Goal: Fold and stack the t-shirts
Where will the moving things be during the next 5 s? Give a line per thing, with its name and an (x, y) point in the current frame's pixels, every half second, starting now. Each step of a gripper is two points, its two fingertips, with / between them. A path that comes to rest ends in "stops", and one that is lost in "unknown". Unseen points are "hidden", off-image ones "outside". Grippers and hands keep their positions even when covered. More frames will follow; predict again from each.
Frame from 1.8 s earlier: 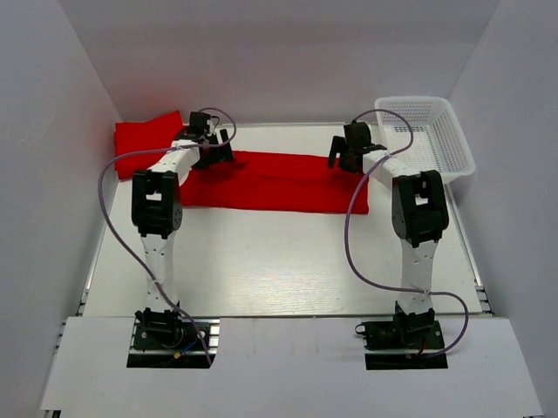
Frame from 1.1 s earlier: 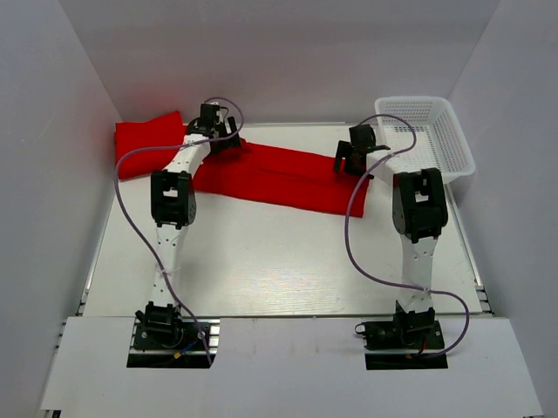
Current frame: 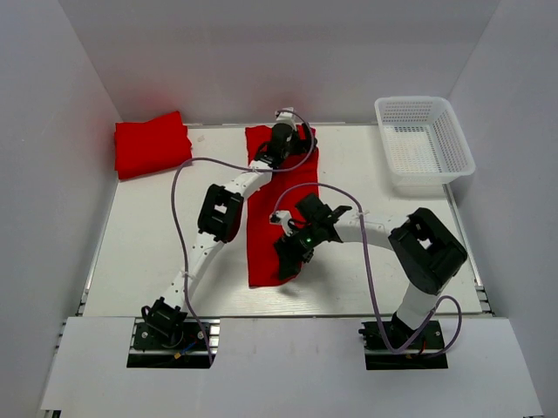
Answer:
red t-shirt: (282, 206) (283, 207) (283, 207) (283, 207) (283, 207) (283, 207) (282, 210) (280, 208) (279, 194) (279, 185) (279, 182)
robot's left gripper: (295, 143)/(315, 142) (292, 134)/(313, 131) (267, 116)/(293, 115) (222, 258)/(249, 254) (228, 278)/(253, 274) (245, 281)/(255, 281) (250, 285)/(250, 285) (249, 277)/(249, 277) (244, 233)/(244, 233) (244, 197)/(244, 197) (247, 183)/(247, 183)
robot's right gripper: (279, 278)/(288, 265) (280, 258)/(293, 243) (300, 248)/(322, 239) (309, 270)/(333, 268) (307, 280)/(330, 279) (306, 283)/(323, 282) (319, 287)/(319, 287) (318, 281)/(318, 281) (312, 238)/(312, 238) (313, 202)/(313, 202) (314, 192)/(314, 192)

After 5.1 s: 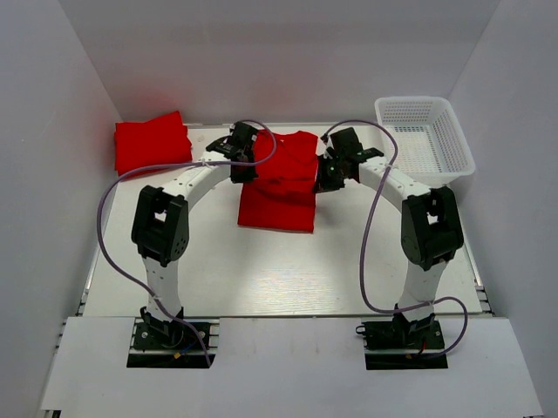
robot's left gripper: (248, 181)/(248, 181) (248, 180)/(248, 180) (245, 179)/(251, 178) (232, 153)/(254, 146) (229, 190)/(252, 184) (246, 209)/(265, 205) (249, 212)/(267, 208) (248, 213)/(266, 210) (247, 216)/(265, 213) (246, 219)/(263, 216) (246, 219)/(264, 217)
robot's right gripper: (314, 191)/(314, 191) (315, 189)/(315, 189) (313, 183)/(313, 183) (306, 149)/(325, 154) (288, 186)/(307, 180) (268, 199)/(286, 194) (264, 194)/(282, 191) (265, 186)/(284, 184) (265, 169)/(285, 169) (275, 176)/(292, 160) (274, 186)/(283, 163)

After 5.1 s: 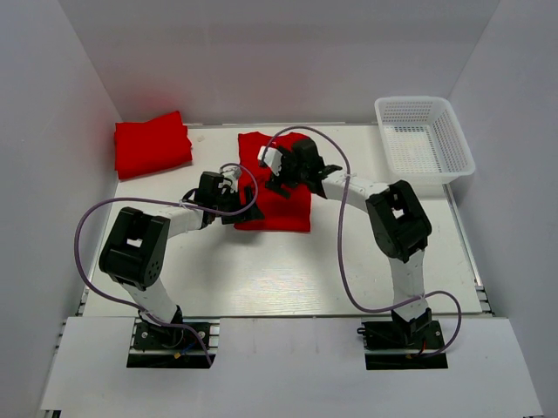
red t-shirt: (274, 182) (274, 182) (271, 182) (268, 181) (268, 181) (268, 181) (267, 181) (269, 187) (276, 198) (281, 195) (282, 193)
robot's left gripper: (246, 220)/(264, 217) (246, 220)/(264, 218) (247, 220)/(264, 218) (245, 221)/(264, 219) (220, 199)/(245, 194) (219, 225)/(243, 219) (232, 227)/(242, 226) (244, 235)/(244, 235) (242, 241)/(242, 241) (243, 188)/(243, 188) (243, 175)/(243, 175)
robot's right gripper: (273, 188)/(281, 165) (273, 191)/(280, 168) (274, 172)/(286, 153) (274, 140)/(295, 128) (296, 169)/(321, 164) (291, 221)/(312, 219) (300, 223)/(308, 223) (308, 227)/(308, 227) (321, 234)/(321, 234) (325, 187)/(325, 187) (320, 172)/(320, 172)

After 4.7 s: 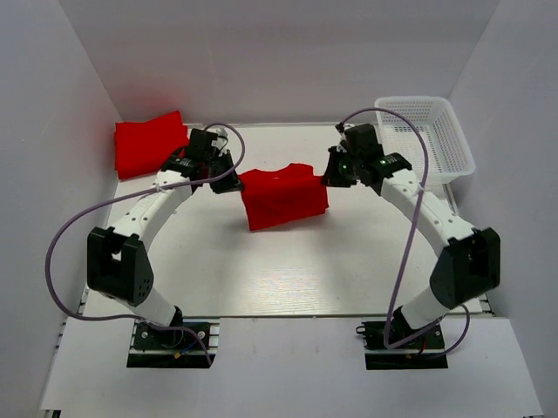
red t-shirt: (283, 197) (282, 191) (280, 185) stops
robot's left gripper: (243, 187)/(243, 187) (243, 169)/(243, 169) (242, 164)/(242, 164) (239, 167)/(239, 167) (225, 164)/(248, 156) (258, 185)/(278, 182) (262, 211)/(281, 210) (258, 206)/(278, 204) (230, 167)/(255, 162) (232, 189)/(256, 184) (243, 190)/(255, 188)
robot's right gripper: (323, 182)/(323, 182) (319, 165)/(319, 165) (312, 157)/(312, 157) (306, 157)/(306, 157) (293, 146)/(311, 148) (297, 165)/(315, 167) (292, 188)/(306, 195) (293, 185)/(308, 192) (312, 151)/(332, 152) (326, 163)/(350, 165) (336, 162)/(362, 164)

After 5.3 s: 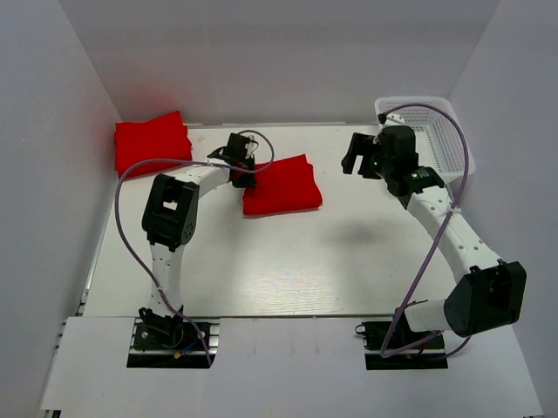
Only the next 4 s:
red t-shirt: (280, 185) (258, 161) (220, 142) (185, 132) (173, 120) (164, 125) (161, 133) (158, 140) (155, 142)
robot's left gripper: (253, 186)/(253, 186) (246, 142)/(246, 142) (209, 115)/(209, 115) (181, 110)/(181, 110) (166, 95)/(166, 95) (154, 105)/(154, 105) (127, 114)/(129, 114) (101, 119)/(129, 119) (184, 141)/(209, 139)
robot's right gripper: (344, 161)/(370, 165) (351, 165)/(379, 169) (350, 163)/(377, 168) (338, 162)/(364, 166) (334, 160)/(359, 164) (329, 157)/(354, 161) (324, 157)/(349, 161) (320, 156)/(345, 160) (332, 177)/(358, 180)

